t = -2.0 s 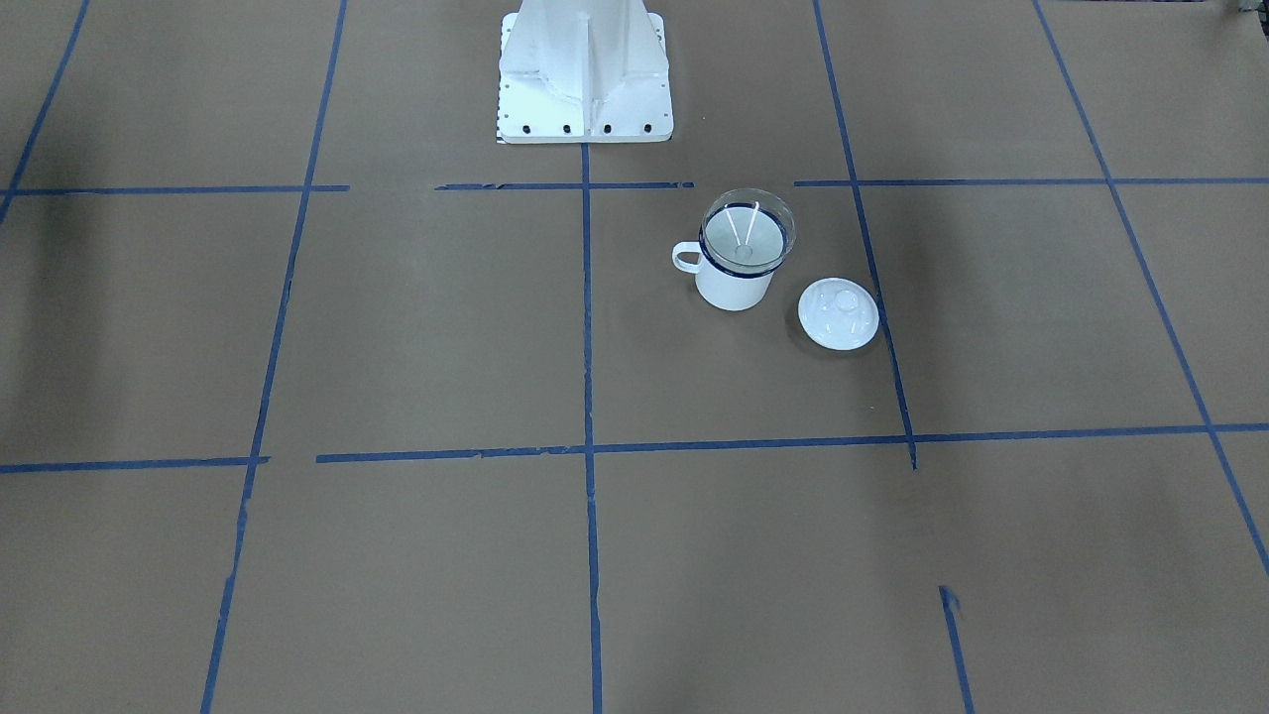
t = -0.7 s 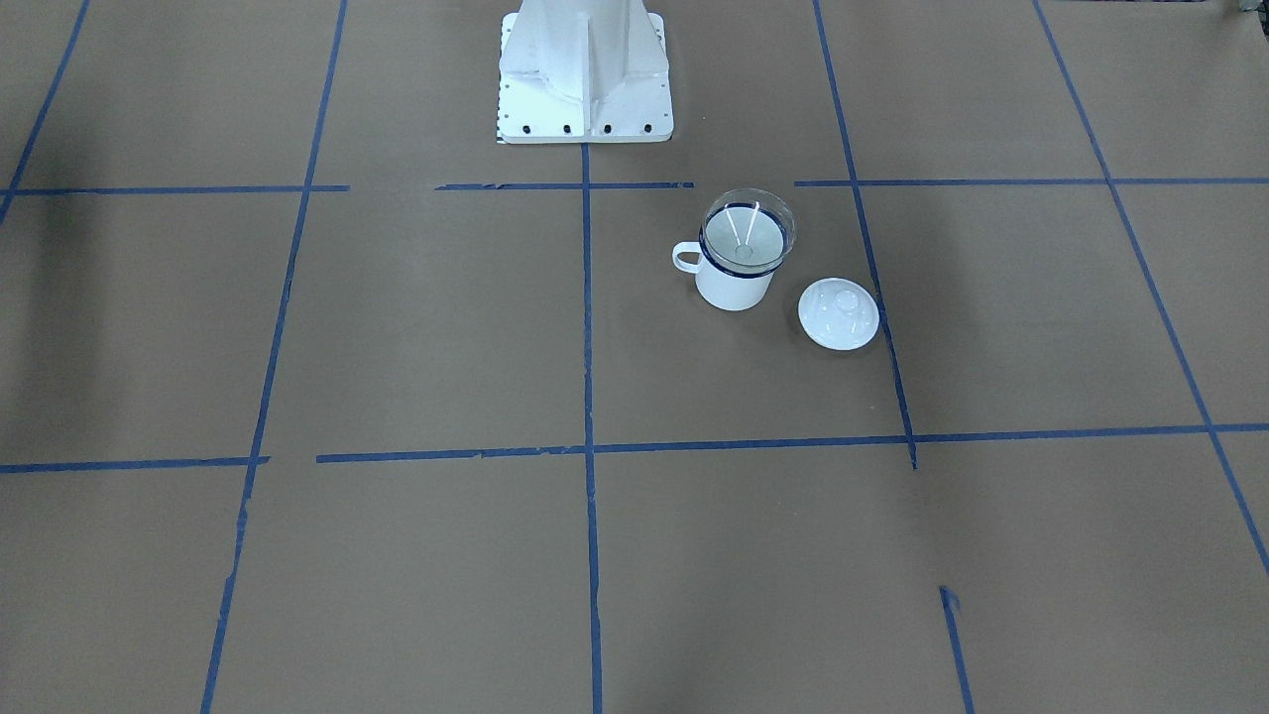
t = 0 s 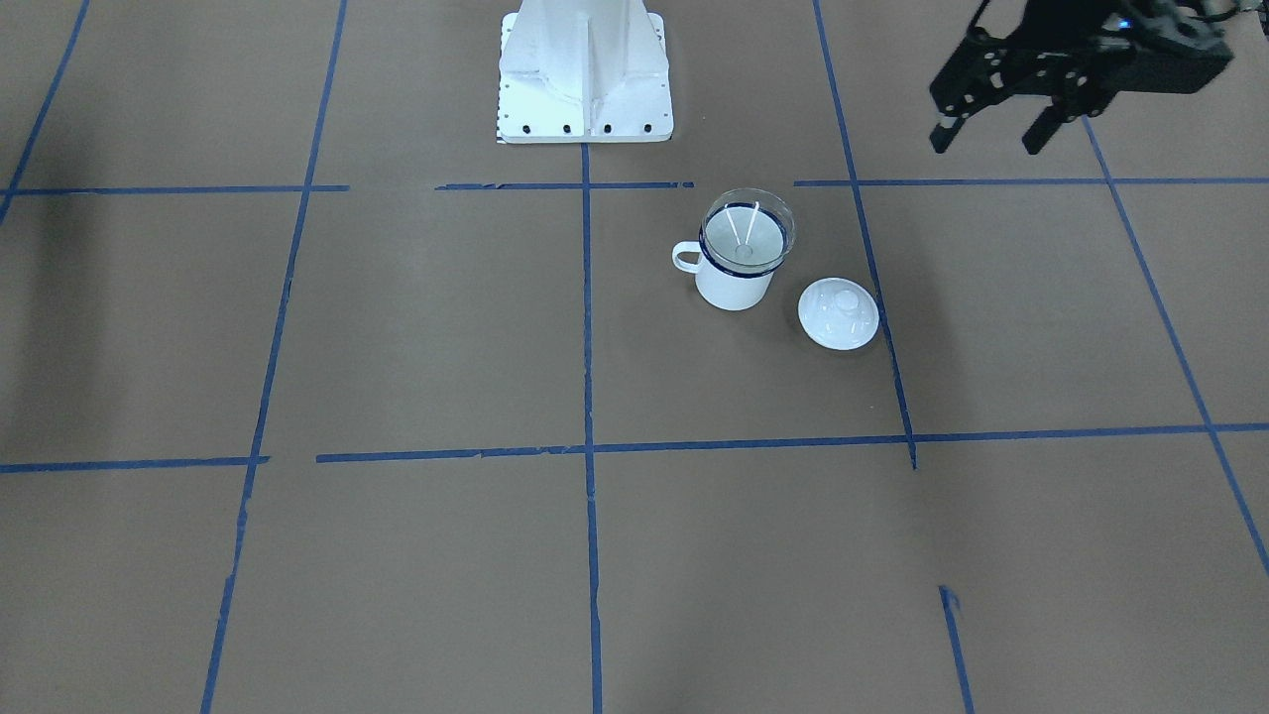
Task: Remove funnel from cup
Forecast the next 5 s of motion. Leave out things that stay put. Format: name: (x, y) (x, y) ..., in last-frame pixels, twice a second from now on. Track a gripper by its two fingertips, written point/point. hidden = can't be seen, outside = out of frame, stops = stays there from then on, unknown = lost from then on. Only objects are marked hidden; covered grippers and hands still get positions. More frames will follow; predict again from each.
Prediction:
clear plastic funnel: (748, 238) (748, 238) (748, 238) (748, 238) (748, 238) (748, 238) (748, 238) (761, 216) (774, 244) (786, 294) (798, 346)
robot's left gripper: (1026, 153)/(940, 150) (848, 167)/(769, 171) (768, 218)/(695, 219) (751, 226)/(684, 228) (743, 232)/(686, 234) (729, 240)/(692, 242) (717, 242)/(700, 243) (714, 213)/(711, 213) (758, 178)/(755, 178) (763, 220)/(760, 220) (773, 352)/(771, 353)

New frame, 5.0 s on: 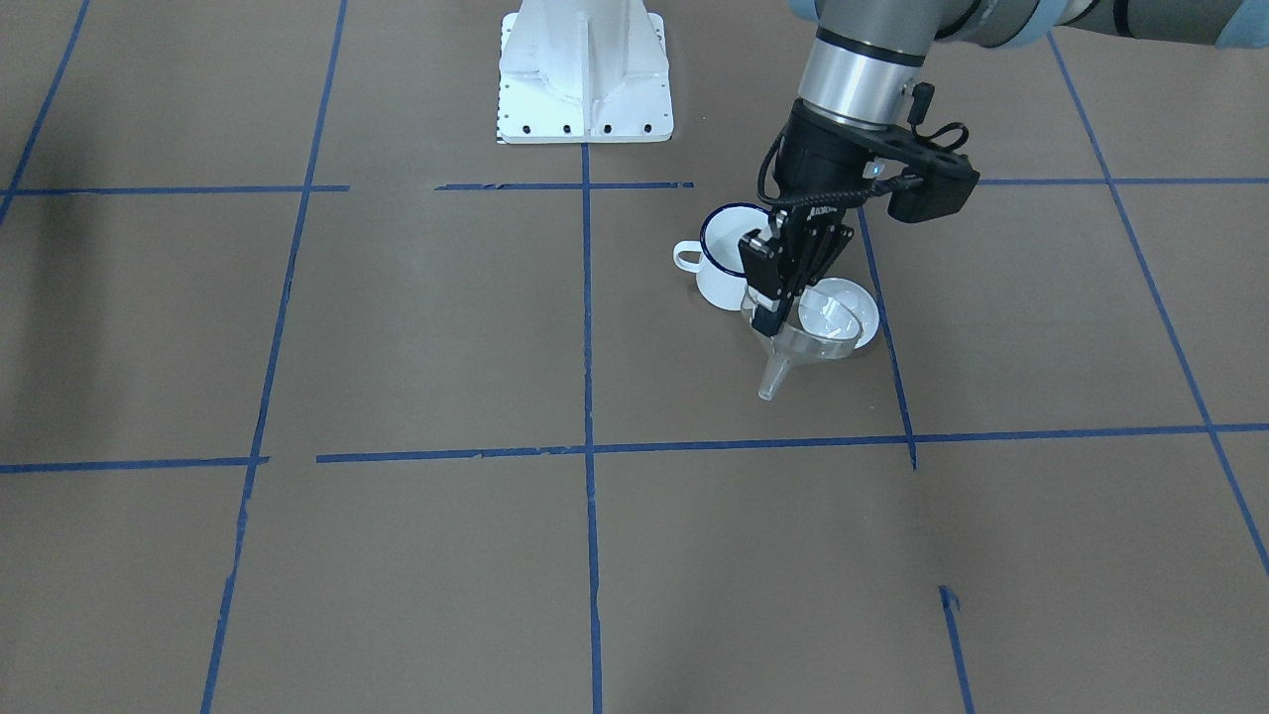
clear plastic funnel: (797, 339) (805, 416) (813, 493) (813, 500) stops
robot's left gripper: (769, 338)/(766, 339) (818, 478)/(817, 480) (810, 503)/(809, 504) (805, 503)/(804, 505) (819, 505)/(816, 515) (831, 486)/(820, 515) (833, 457)/(800, 483) (869, 366)/(814, 382) (908, 317)/(838, 325) (882, 293)/(821, 297) (865, 283)/(807, 287)

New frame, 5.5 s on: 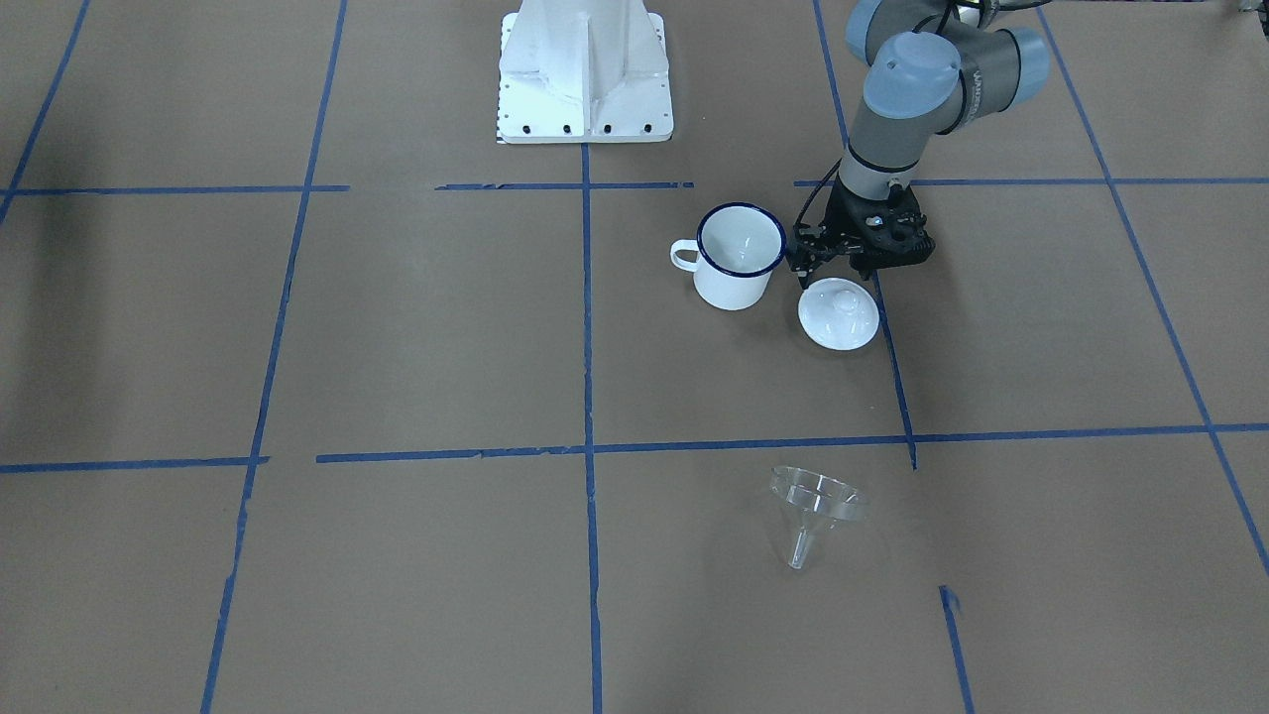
white round lid: (839, 313) (839, 313) (839, 313) (839, 313) (839, 313) (839, 313) (835, 308) (813, 277) (791, 245) (772, 223) (759, 227)
robot's left gripper: (861, 280)/(806, 287) (870, 291)/(815, 296) (880, 301)/(824, 305) (875, 306)/(826, 310) (869, 307)/(828, 310) (868, 307)/(829, 310) (862, 304)/(837, 305) (921, 275)/(892, 278) (863, 228)/(834, 233) (789, 210)/(762, 216) (767, 214)/(742, 221)

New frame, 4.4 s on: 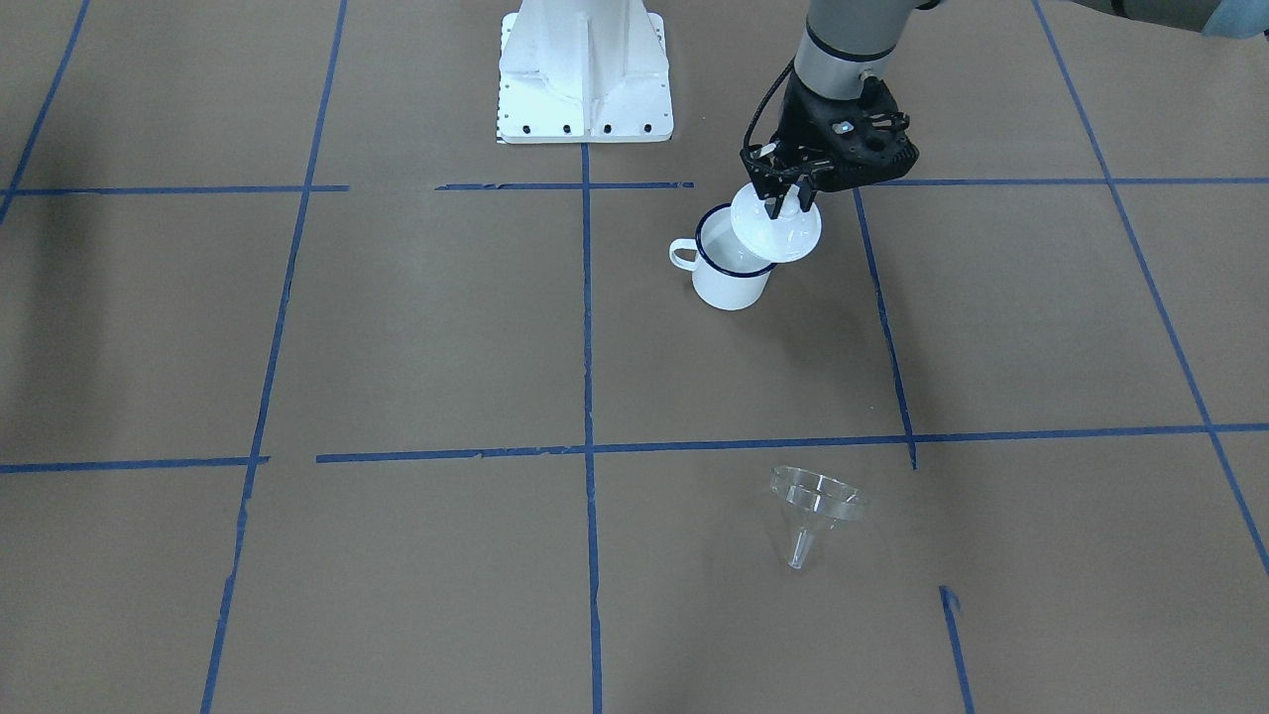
white round lid: (775, 222) (762, 226) (750, 231) (742, 234) stops
robot's left gripper: (802, 210)/(775, 216) (770, 213)/(744, 219) (767, 218)/(741, 225) (768, 221)/(741, 228) (790, 211)/(722, 228) (822, 226)/(747, 235) (979, 286)/(890, 291) outside/(1176, 344) outside outside outside

